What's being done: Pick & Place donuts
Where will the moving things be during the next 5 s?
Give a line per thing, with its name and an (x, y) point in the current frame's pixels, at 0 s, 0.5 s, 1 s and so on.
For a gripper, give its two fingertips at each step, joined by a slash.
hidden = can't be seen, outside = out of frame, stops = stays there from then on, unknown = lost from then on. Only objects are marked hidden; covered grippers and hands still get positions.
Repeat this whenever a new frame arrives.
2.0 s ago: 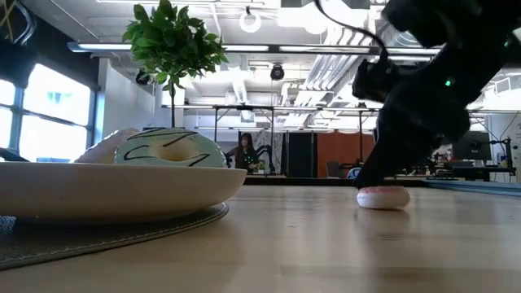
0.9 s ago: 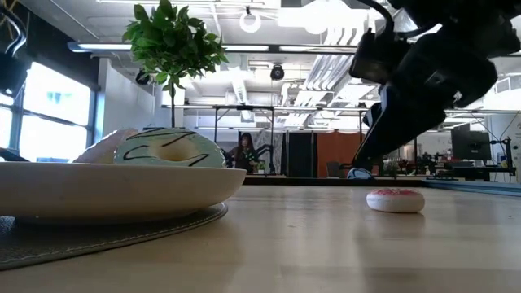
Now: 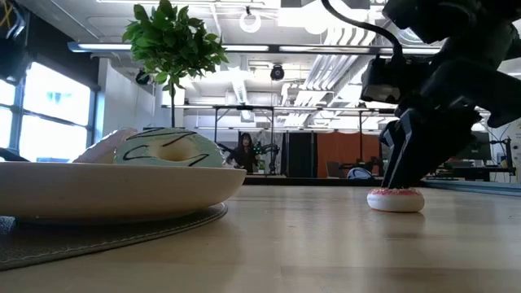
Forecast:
small white donut with pink sprinkles: (396, 200) (396, 200) (396, 200) (396, 200) (396, 200) (396, 200) (396, 200) (396, 200) (393, 198) (379, 189) (337, 165)
robot's left gripper: outside outside outside outside outside outside outside outside outside outside (2, 118)/outside
robot's right gripper: (393, 194)/(385, 196) (268, 35)/(266, 48) (91, 62)/(101, 77) outside outside outside (157, 47)/(160, 55) (335, 92)/(328, 98) (405, 184)/(396, 180) (407, 207)/(404, 205) (354, 161)/(354, 161)

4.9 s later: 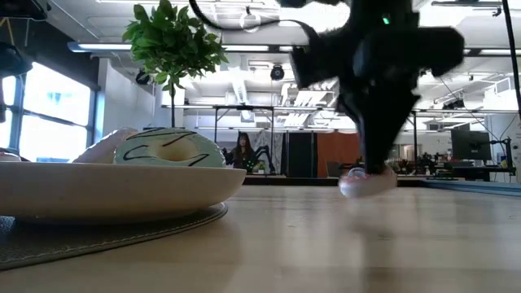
small white donut with pink sprinkles: (368, 182) (214, 98) (156, 68) (159, 68) (162, 74) (158, 68) (155, 61) (137, 84) hidden hidden hidden
robot's left gripper: outside (41, 103)/(22, 94) (107, 61)/(103, 48) (142, 73)/(144, 59) (143, 70)/(147, 56) (145, 64)/(147, 51) (145, 54)/(145, 53) (125, 71)/(125, 71) outside outside outside
robot's right gripper: (375, 177)/(375, 177) (228, 96)/(228, 96) (166, 65)/(166, 65) (164, 62)/(165, 62) (170, 70)/(170, 70) (162, 58)/(162, 58) (155, 47)/(155, 47) (165, 63)/(173, 67) (174, 74)/(183, 76) (175, 77)/(184, 78) (171, 73)/(178, 77)

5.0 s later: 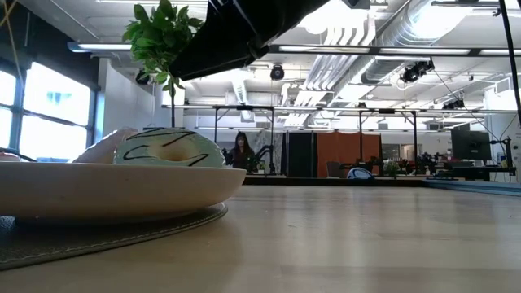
robot's left gripper: outside outside outside outside outside outside outside outside (33, 119)/(22, 118) (84, 97)/(80, 95) (78, 99)/(73, 96)
robot's right gripper: (171, 73)/(178, 77) (170, 72)/(177, 76) (169, 69)/(175, 75) (169, 69)/(175, 75) (169, 69)/(175, 75) (169, 70)/(176, 76) (169, 70)/(175, 75) (169, 71)/(176, 76) (351, 76)/(335, 93) outside outside

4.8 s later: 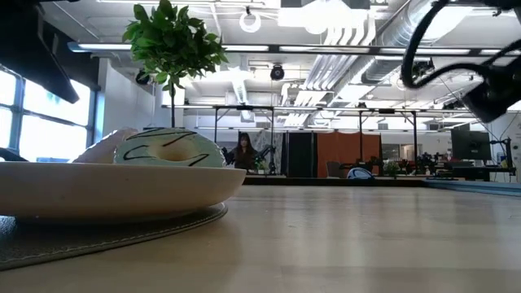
small cream-coloured donut: hidden (500, 164) (330, 77) (214, 34) (214, 51) (196, 51) (112, 15) hidden hidden hidden hidden
robot's left gripper: (80, 98)/(75, 95) (79, 99)/(74, 95) (114, 59)/(107, 49) (179, 9)/outside (212, 50)/(216, 35) (207, 53)/(207, 52) outside outside outside outside outside
robot's right gripper: outside outside (296, 74)/(296, 75) (206, 30)/(206, 31) (215, 52)/(215, 53) (223, 66)/(224, 69) (235, 79)/(237, 79) (234, 77)/(236, 78) (234, 76)/(235, 78) (233, 75)/(234, 77) (216, 57)/(216, 62)

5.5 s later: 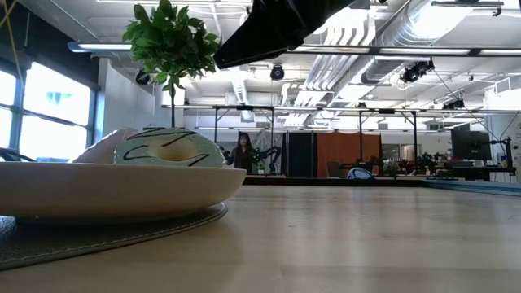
robot's left gripper: outside outside outside outside (80, 17)/(75, 2) (59, 43)/(43, 22) (123, 69)/(116, 56) (126, 61)/(119, 48) (130, 70)/(123, 60) (122, 96)/(116, 89) (120, 100)/(114, 94)
robot's right gripper: (214, 61)/(215, 65) (200, 39)/(202, 43) (195, 37)/(196, 42) (242, 14)/(242, 22) outside outside/(358, 2) outside/(366, 10) (380, 2)/(370, 16) (392, 23)/(380, 36) (403, 28)/(389, 42) (397, 49)/(389, 62)

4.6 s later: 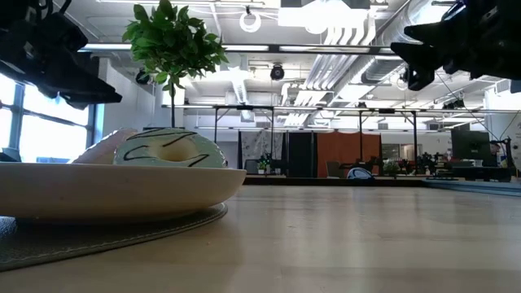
robot's right gripper: (401, 31)/(389, 45) (393, 56)/(387, 68) (388, 79)/(387, 89) (388, 82)/(389, 90) (389, 93)/(393, 99) (390, 98)/(394, 104) stops

